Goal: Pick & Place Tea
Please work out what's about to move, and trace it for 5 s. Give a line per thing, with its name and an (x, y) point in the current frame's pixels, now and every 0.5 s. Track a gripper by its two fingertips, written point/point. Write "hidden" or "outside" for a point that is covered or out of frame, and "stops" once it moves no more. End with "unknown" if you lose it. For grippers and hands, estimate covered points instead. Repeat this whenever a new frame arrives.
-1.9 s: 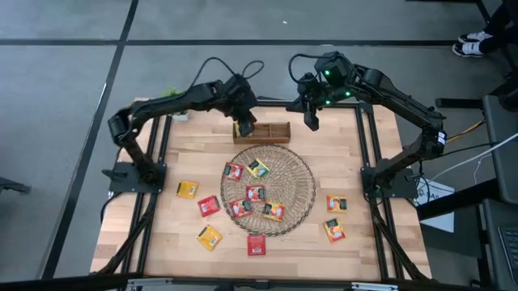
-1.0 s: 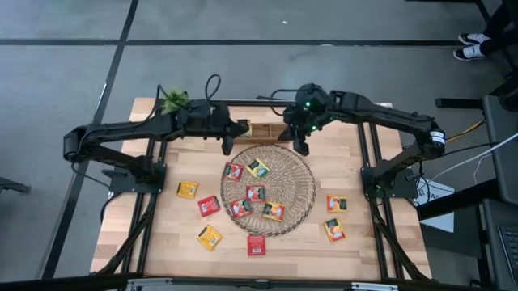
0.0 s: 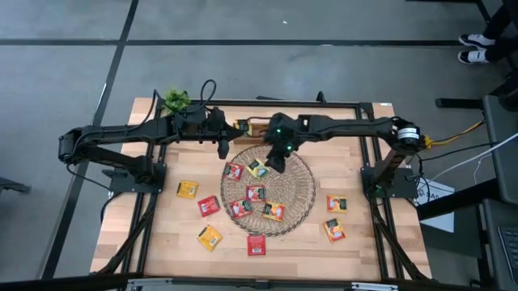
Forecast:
robot's left gripper: (244, 133)/(244, 133) (244, 134)/(244, 134) (241, 142)/(241, 143) (240, 139)/(241, 142) (240, 139)/(241, 142) (240, 139)/(241, 142) (240, 138)/(241, 142) (240, 138)/(241, 142) (240, 139)/(241, 143) (242, 148)/(243, 154) (251, 157)/(251, 168)
robot's right gripper: (265, 166)/(267, 159) (263, 167)/(265, 161) (267, 170)/(270, 164) (266, 171)/(271, 166) (265, 169)/(272, 165) (266, 174)/(272, 170) (266, 174)/(271, 170) (266, 171)/(266, 171) (264, 169)/(264, 169) (270, 154)/(270, 153) (279, 144)/(279, 144)

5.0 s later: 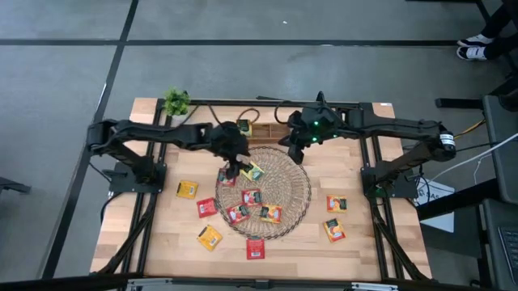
yellow-green tea packet: (253, 171) (253, 171) (254, 171) (255, 171) (254, 168) (256, 162) (261, 146) (263, 143) (264, 139) stops
robot's left gripper: (251, 157)/(251, 168) (250, 160)/(250, 171) (249, 160)/(249, 170) (250, 162)/(250, 170) (249, 166)/(249, 166) (252, 157)/(252, 157) (257, 140)/(257, 140) (258, 125)/(258, 125) (262, 130)/(262, 130) (262, 130)/(262, 130) (260, 125)/(260, 128)

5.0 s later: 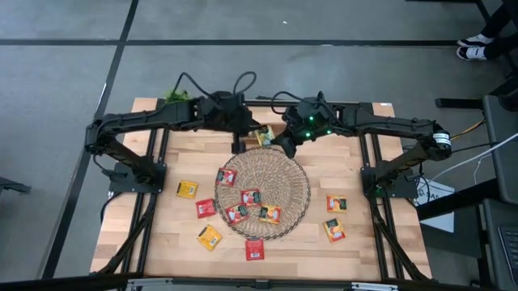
yellow-green tea packet: (265, 135) (264, 141) (263, 144) (263, 144) (262, 144) (259, 143) (256, 141) (248, 134) (244, 130) stops
robot's left gripper: (260, 125)/(260, 128) (258, 129)/(257, 138) (256, 131)/(255, 141) (255, 137)/(254, 143) (254, 140)/(253, 143) (253, 142)/(253, 142) (247, 139)/(247, 139) (241, 130)/(241, 130) (239, 128)/(239, 128) (237, 124)/(237, 124) (238, 122)/(238, 125)

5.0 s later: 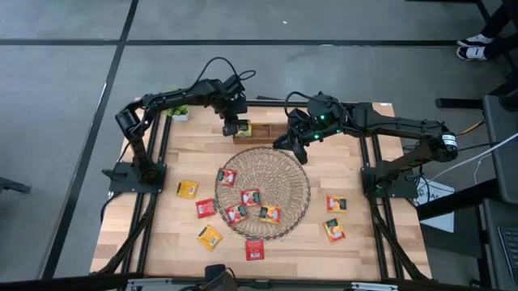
robot's left gripper: (238, 122)/(238, 125) (242, 128)/(243, 135) (244, 143)/(244, 151) (244, 148)/(244, 159) (244, 150)/(244, 160) (244, 149)/(243, 160) (244, 148)/(244, 159) (244, 141)/(245, 152) (244, 138)/(245, 149) stops
robot's right gripper: (273, 147)/(273, 144) (275, 149)/(275, 146) (285, 163)/(285, 160) (292, 180)/(294, 172) (310, 202)/(316, 194) (331, 208)/(340, 203) (331, 210)/(340, 205) (335, 209)/(344, 204) (335, 207)/(343, 203) (339, 205)/(339, 204) (333, 201)/(333, 201)

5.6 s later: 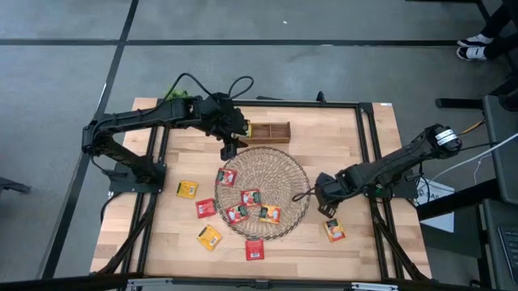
orange tea packet: (331, 203) (330, 203) (330, 203) (328, 204) (327, 203) (323, 200) (304, 180) (286, 132) (282, 102) (278, 93) (278, 92)
robot's left gripper: (246, 136)/(247, 146) (246, 136)/(247, 147) (246, 136)/(247, 146) (246, 136)/(247, 146) (246, 136)/(247, 146) (246, 135)/(247, 146) (248, 133)/(248, 144) (247, 117)/(249, 129) (252, 96)/(257, 108) (263, 98)/(268, 110) (265, 89)/(270, 101)
robot's right gripper: (326, 202)/(329, 197) (322, 195)/(328, 184) (324, 199)/(328, 187) (322, 201)/(326, 189) (321, 199)/(323, 194) (320, 197)/(320, 196) (299, 174)/(299, 174) (286, 125)/(286, 125) (283, 95)/(283, 95) (280, 84)/(281, 83) (280, 83)/(281, 83)

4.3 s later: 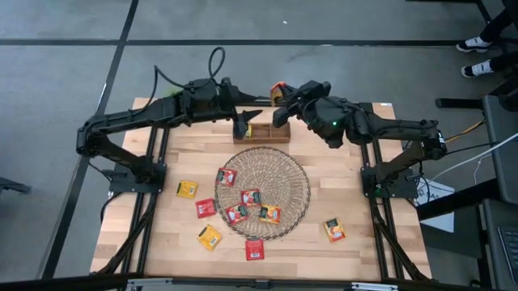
orange tea packet: (278, 94) (278, 92) (277, 93) (276, 97) (275, 98) (274, 98) (274, 97) (272, 93) (266, 88) (264, 96) (264, 97)
robot's left gripper: (258, 99)/(262, 111) (264, 90)/(270, 101) (265, 89)/(270, 101) (265, 88)/(271, 99) (264, 87)/(270, 99) (262, 91)/(268, 102) (267, 101)/(268, 101) (265, 97)/(265, 97) (256, 90)/(256, 90) (252, 101)/(252, 101) (254, 100)/(254, 100)
robot's right gripper: (280, 85)/(281, 85) (280, 83)/(281, 83) (279, 84)/(280, 84) (278, 90)/(278, 90) (272, 94)/(272, 94) (270, 94)/(270, 94) (270, 94)/(270, 94) (272, 94)/(276, 88) (286, 94)/(295, 82) (282, 104)/(287, 91) (273, 109)/(275, 96)

